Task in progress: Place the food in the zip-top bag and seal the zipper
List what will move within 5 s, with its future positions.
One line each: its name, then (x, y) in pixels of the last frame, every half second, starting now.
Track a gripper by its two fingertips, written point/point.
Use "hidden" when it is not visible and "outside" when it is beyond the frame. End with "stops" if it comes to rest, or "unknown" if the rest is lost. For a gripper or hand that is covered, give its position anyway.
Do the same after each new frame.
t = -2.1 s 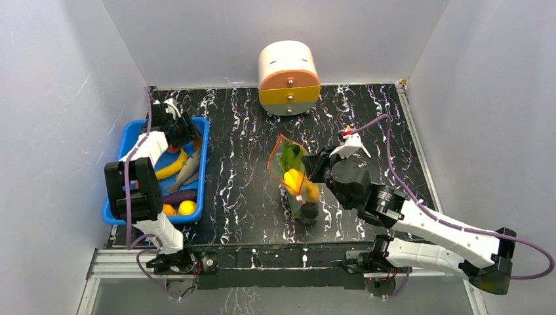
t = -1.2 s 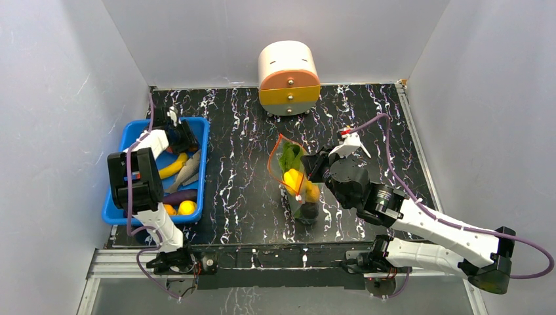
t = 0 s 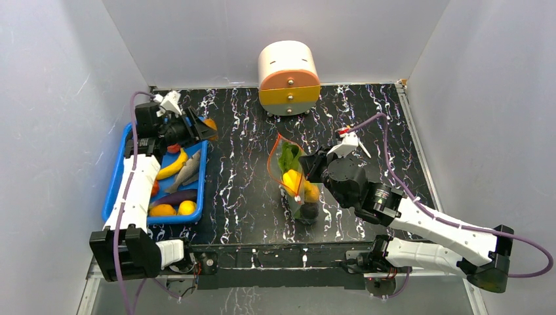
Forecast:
brown toy potato: (208, 129) (243, 139) (264, 149) (275, 159) (281, 166) (281, 167) (282, 166) (282, 166) (280, 168) (279, 170) (276, 171)
robot's left gripper: (209, 136)/(216, 133) (244, 147)/(250, 145) (266, 158)/(271, 157) (273, 168)/(279, 166) (273, 168)/(282, 166) (253, 148)/(272, 149) (214, 139)/(240, 137) (167, 147)/(188, 136) (140, 157)/(149, 149) (133, 170)/(140, 161) (131, 182)/(139, 170)

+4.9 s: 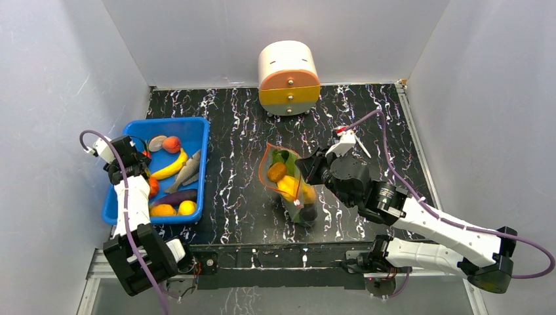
clear zip-top bag with red zipper: (290, 184) (289, 184) (289, 184) (288, 184) (288, 184) (288, 184) (287, 184) (283, 181) (278, 178) stops
brown toy potato: (276, 171) (275, 171) (275, 171) (275, 171) (275, 171) (274, 172) (273, 172) (269, 170) (264, 167) stops
orange toy pumpkin: (149, 186) (149, 186) (149, 186) (149, 186) (149, 180) (158, 163) (183, 143) (219, 147) (255, 158) (271, 166) (272, 173)
yellow toy bell pepper: (288, 186) (287, 186) (286, 186) (286, 186) (286, 186) (285, 187) (284, 187) (281, 185) (276, 181) (275, 183) (276, 188)
green toy leafy vegetable: (286, 172) (285, 173) (284, 173) (284, 173) (284, 173) (283, 173) (283, 173) (279, 170) stops
dark round toy fruit: (308, 213) (307, 213) (306, 213) (306, 213) (306, 213) (305, 213) (304, 213) (299, 210) (292, 207) stops
robot's left gripper: (132, 173)/(138, 163) (131, 185)/(138, 174) (140, 185)/(142, 181) (140, 184)/(143, 180) (139, 178)/(139, 178) (148, 158)/(148, 158) (180, 134)/(180, 134) (222, 133)/(222, 133) (243, 138)/(243, 138) (267, 157)/(267, 157) (274, 164)/(277, 165)
robot's right gripper: (297, 161)/(297, 161) (294, 161)/(294, 161) (292, 161)/(292, 161) (293, 161)/(293, 161) (294, 161)/(294, 161) (293, 161)/(293, 161) (292, 159)/(292, 159) (293, 158)/(293, 158) (288, 157)/(288, 157) (281, 153)/(281, 153) (278, 154)/(278, 154)

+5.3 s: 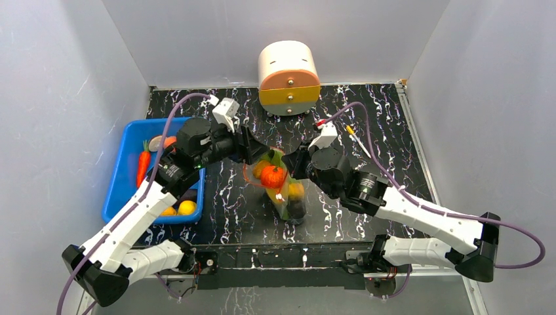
clear zip-top bag with red zipper: (279, 184) (282, 187) (282, 190) (281, 185) (279, 181) (277, 180) (276, 181) (272, 188) (270, 195) (270, 199) (273, 204)
brown toy potato: (261, 171) (264, 177) (263, 183) (266, 180) (267, 177) (266, 176) (265, 177) (260, 183) (256, 189) (255, 194) (255, 196)
orange toy pumpkin: (273, 177) (277, 182) (278, 186) (283, 180) (285, 175) (284, 174) (282, 175) (278, 182) (274, 188) (272, 193) (274, 196)
yellow toy bell pepper: (276, 191) (282, 197) (283, 202) (286, 198) (288, 194) (285, 191) (283, 192) (280, 203) (277, 213) (277, 218) (278, 220)
green toy leafy vegetable: (275, 172) (275, 177) (274, 181) (272, 177) (270, 174) (268, 173) (267, 175) (264, 186) (262, 195) (262, 203) (265, 208)
dark round toy fruit: (295, 210) (303, 212) (305, 216) (302, 209) (301, 204) hidden hidden hidden (296, 224) (295, 229) (296, 232)
robot's left gripper: (257, 143)/(269, 148) (246, 160)/(256, 167) (254, 168)/(254, 169) (254, 163)/(254, 163) (250, 156)/(250, 156) (251, 155)/(251, 155) (252, 154)/(252, 154) (248, 148)/(251, 148) (254, 161)/(258, 180) (270, 183)/(264, 206) (275, 190)/(269, 204)
robot's right gripper: (283, 157)/(283, 157) (292, 157)/(292, 157) (287, 163)/(287, 163) (293, 159)/(293, 159) (287, 166)/(297, 161) (288, 182)/(301, 172) (282, 201)/(292, 190) (284, 196)/(284, 195) (274, 206)/(274, 205) stops

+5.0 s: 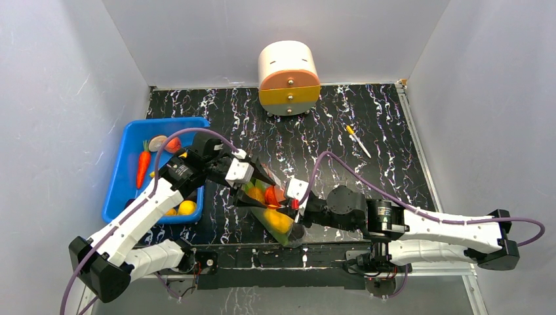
green toy leafy vegetable: (265, 208) (266, 211) (266, 211) (267, 212) (268, 213) (268, 213) (268, 214) (268, 216) stops
robot's left gripper: (275, 187)/(268, 206) (272, 198)/(272, 198) (272, 192)/(272, 192) (274, 185)/(272, 195) (278, 181)/(273, 199) (279, 189)/(273, 204) (280, 195)/(276, 205) (279, 200)/(278, 201) (278, 199)/(278, 200) (279, 198)/(279, 199) (279, 193)/(277, 200)

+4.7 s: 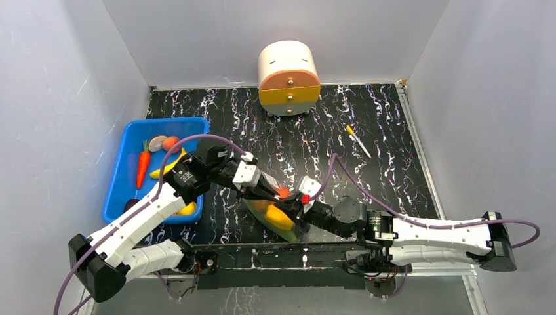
yellow toy bell pepper: (280, 217) (280, 217) (280, 217) (281, 216) (285, 215) (288, 215) (286, 222) (292, 218) (294, 215) (287, 218) (287, 217)
robot's left gripper: (279, 199)/(278, 199) (278, 193)/(276, 200) (278, 196)/(275, 203) (277, 199)/(277, 200) (277, 197)/(277, 198) (276, 197)/(276, 198) (275, 199)/(275, 200) (275, 194)/(275, 196) stops
robot's right gripper: (274, 203)/(274, 203) (274, 202)/(274, 202) (273, 203)/(273, 203) (275, 202)/(275, 202) (281, 200)/(281, 200) (282, 200)/(283, 199) (275, 200)/(275, 200) (289, 192)/(289, 192) (281, 199)/(284, 194) (275, 203)/(278, 196) (275, 199)/(278, 194)

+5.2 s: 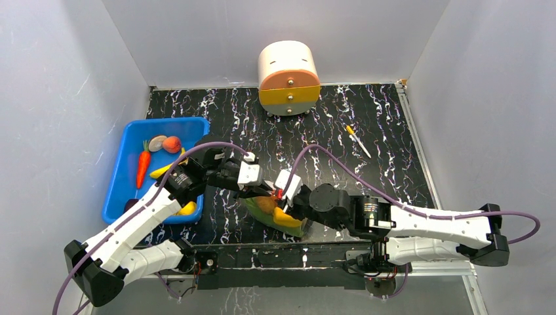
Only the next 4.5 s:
clear zip-top bag with red zipper: (276, 210) (276, 210) (281, 206) (292, 202) (291, 203) (287, 205) (289, 182) (291, 170) (295, 163) (295, 163)
brown toy potato: (266, 204) (269, 205) (277, 203) (291, 200) (290, 201) (284, 202) (288, 174) (290, 165) (301, 180) (301, 182)
orange toy pumpkin: (279, 199) (279, 200) (285, 195) (293, 190) (293, 193) (291, 197) (291, 172) (289, 159) hidden hidden
yellow toy bell pepper: (288, 217) (292, 214) (301, 207) (315, 200) (313, 202) (308, 205) (310, 181) (312, 169) (315, 158) (311, 158)
green toy leafy vegetable: (272, 218) (272, 218) (278, 216) (290, 213) (288, 215) (283, 218) (286, 191) (289, 176) (292, 157) (291, 159)
robot's left gripper: (272, 192)/(272, 193) (270, 192)/(270, 193) (262, 189)/(262, 191) (250, 191)/(250, 192) (248, 197)/(248, 198) (245, 191)/(245, 192) (239, 162)/(251, 190) (238, 163)/(254, 186) (229, 153)/(252, 165) (213, 135)/(239, 142)
robot's right gripper: (275, 199)/(278, 194) (283, 194)/(283, 194) (297, 185)/(297, 185) (316, 174)/(316, 174) (317, 182)/(317, 182) (309, 175)/(309, 175) (310, 149)/(310, 149) (309, 140)/(323, 138) (308, 145)/(334, 140) (308, 148)/(331, 145)

